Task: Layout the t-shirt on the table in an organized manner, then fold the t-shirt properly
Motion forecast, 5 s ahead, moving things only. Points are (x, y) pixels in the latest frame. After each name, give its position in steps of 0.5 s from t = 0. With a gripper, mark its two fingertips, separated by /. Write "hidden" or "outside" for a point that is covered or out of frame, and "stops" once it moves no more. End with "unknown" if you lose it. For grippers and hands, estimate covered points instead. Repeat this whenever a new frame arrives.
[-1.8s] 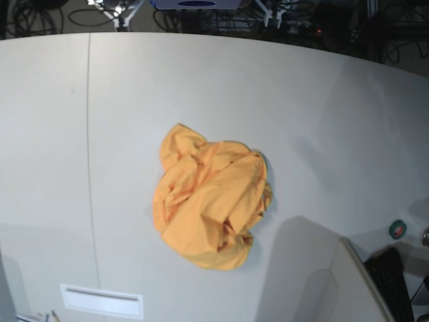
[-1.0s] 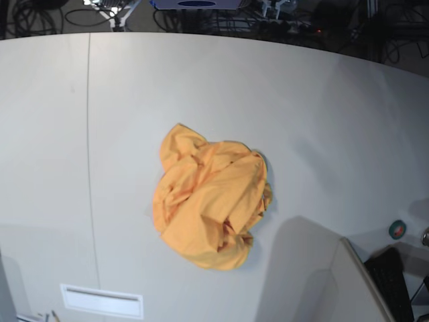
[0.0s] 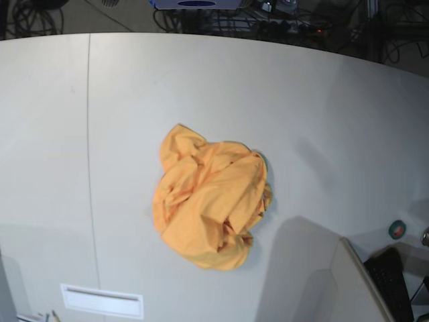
orange t-shirt: (210, 198) (210, 198) (210, 198) (210, 198) (206, 195) (194, 193) (188, 191) (188, 190) (188, 188) (179, 188) (164, 188)
robot's left gripper: outside (324, 43)/(324, 43) (388, 108)/(383, 110) (401, 108)/(396, 110) (401, 108)/(396, 110) (401, 105)/(396, 108) (398, 105)/(393, 108) (359, 122)/(354, 123) (336, 128)/(330, 129) (344, 126)/(323, 128) (373, 124)/(353, 130)
robot's right gripper: outside (112, 60)/(112, 60) (250, 128)/(231, 141) (258, 154)/(242, 170) (216, 153)/(214, 154) (242, 128)/(223, 141) (229, 143)/(211, 154) (216, 154)/(215, 154) (154, 200)/(153, 201) (69, 222)/(68, 222) (106, 190)/(81, 192)

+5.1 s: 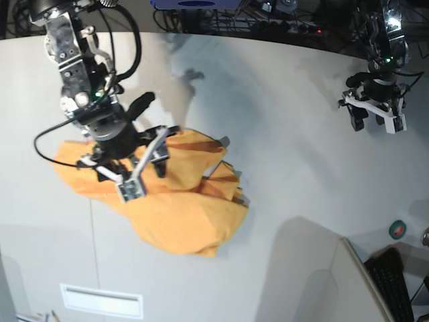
orange t-shirt: (161, 188) (161, 188) (161, 188) (161, 188) (160, 188) (160, 188) (162, 189) (188, 180) (194, 179) (196, 179) (200, 173)
robot's left gripper: (377, 124)/(357, 129) (379, 117)/(359, 123) (378, 115)/(358, 121) (377, 117)/(357, 122) (299, 165)/(276, 160) (251, 190)/(229, 180) (238, 191)/(237, 190) (304, 174)/(302, 174) (322, 187)/(321, 187) (300, 137)/(299, 137) (298, 122)/(297, 121)
robot's right gripper: (154, 183)/(128, 190) (219, 152)/(200, 166) (232, 147)/(216, 163) (217, 166)/(216, 167) (216, 151)/(215, 151) (212, 148)/(211, 149) (188, 156)/(186, 156) (119, 181)/(118, 182) (119, 246)/(118, 246) (116, 207)/(97, 208) (176, 133)/(159, 135)

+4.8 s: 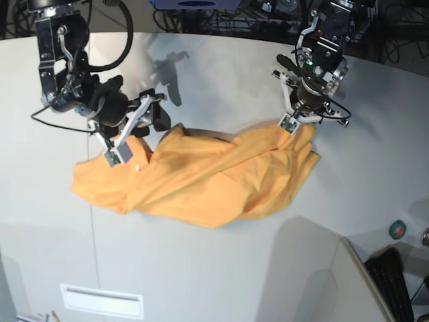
orange t-shirt: (200, 174) (200, 170) (200, 167) (199, 163) (195, 162) (170, 242) (201, 254) (228, 221) (249, 174) (255, 165) (255, 166)
robot's left gripper: (299, 121)/(298, 120) (298, 122)/(297, 121) (296, 123)/(295, 122) (293, 115)/(292, 114) (300, 133)/(299, 132) (268, 303)/(267, 302) outside (274, 107)/(273, 106) (312, 70)/(311, 70) (312, 58)/(311, 57) (312, 64)/(311, 63)
robot's right gripper: (167, 132)/(149, 137) (172, 149)/(156, 149) (174, 142)/(174, 142) (153, 90)/(153, 90) (118, 149)/(118, 149) (61, 307)/(60, 307) (3, 321)/(3, 321) (94, 219)/(93, 219) (184, 211)/(184, 211) (225, 203)/(196, 209) (249, 196)/(223, 203)

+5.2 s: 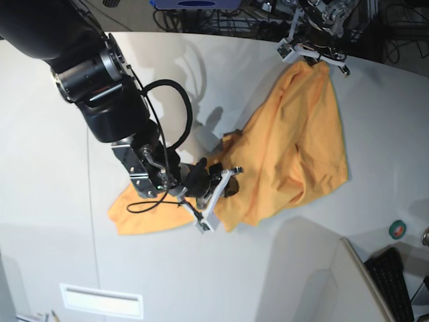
orange t-shirt: (255, 166) (229, 170) (222, 168) (227, 185) (216, 178) (207, 165) (206, 160) stops
robot's left gripper: (312, 64)/(311, 63) (303, 92)/(302, 91) (298, 103)/(297, 102) (302, 164)/(301, 163) (295, 151)/(294, 150) (310, 108)/(281, 83) (327, 98)/(287, 88) (302, 186)/(278, 174) (279, 180)/(258, 166) (288, 190)/(266, 178) (297, 177)/(274, 167)
robot's right gripper: (233, 196)/(233, 196) (144, 184)/(143, 185) (122, 117)/(121, 117) (120, 198)/(119, 198) (96, 173)/(95, 173) (89, 128)/(88, 128) (90, 123)/(89, 123) (91, 123)/(90, 123) (90, 123)/(89, 123) (90, 123)/(89, 123) (89, 128)/(88, 128)

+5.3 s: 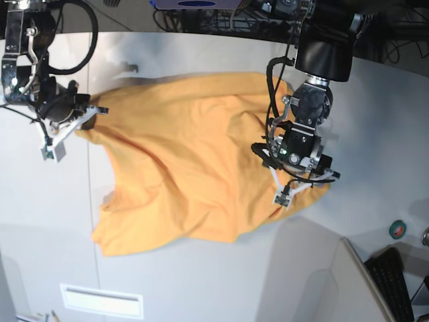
orange t-shirt: (206, 160) (206, 160) (206, 160) (206, 160) (206, 160) (206, 160) (206, 161) (207, 157) (204, 155) (191, 169) (194, 184)
robot's left gripper: (307, 175)/(283, 166) (297, 178)/(273, 171) (309, 177)/(284, 174) (314, 176)/(289, 175) (301, 179)/(277, 178) (285, 178)/(284, 178) (304, 191)/(302, 191) (369, 101)/(368, 101) (351, 128)/(350, 129) (360, 154)/(359, 155) (345, 181)/(344, 181)
robot's right gripper: (89, 130)/(88, 130) (89, 130)/(88, 130) (89, 130)/(88, 130) (89, 134)/(88, 134) (89, 134)/(88, 134) (89, 134)/(88, 134) (88, 147)/(87, 147) (88, 136)/(87, 136) (86, 147)/(85, 146) (69, 131)/(69, 130) (79, 208)/(74, 202)

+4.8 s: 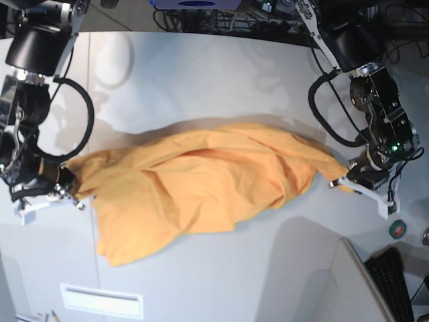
orange t-shirt: (194, 185) (193, 182) (193, 182) (193, 182) (192, 180) (194, 177) (196, 182) (196, 184) (194, 184) (193, 183) (184, 171)
robot's left gripper: (356, 187)/(355, 187) (345, 176)/(344, 177) (353, 161)/(352, 161) (353, 159)/(352, 160) (352, 159)/(351, 160) (371, 174)/(370, 175) (351, 193)/(350, 193) (346, 181)/(345, 182) (349, 178)/(348, 179) (349, 176)/(348, 177) (355, 162)/(354, 162)
robot's right gripper: (70, 192)/(69, 192) (54, 201)/(46, 196) (86, 157)/(70, 157) (92, 159)/(76, 163) (87, 145)/(86, 145) (88, 119)/(87, 120) (78, 199)/(77, 199) (95, 210)/(94, 210) (78, 188)/(56, 182) (76, 183)/(69, 181) (55, 162)/(54, 162)

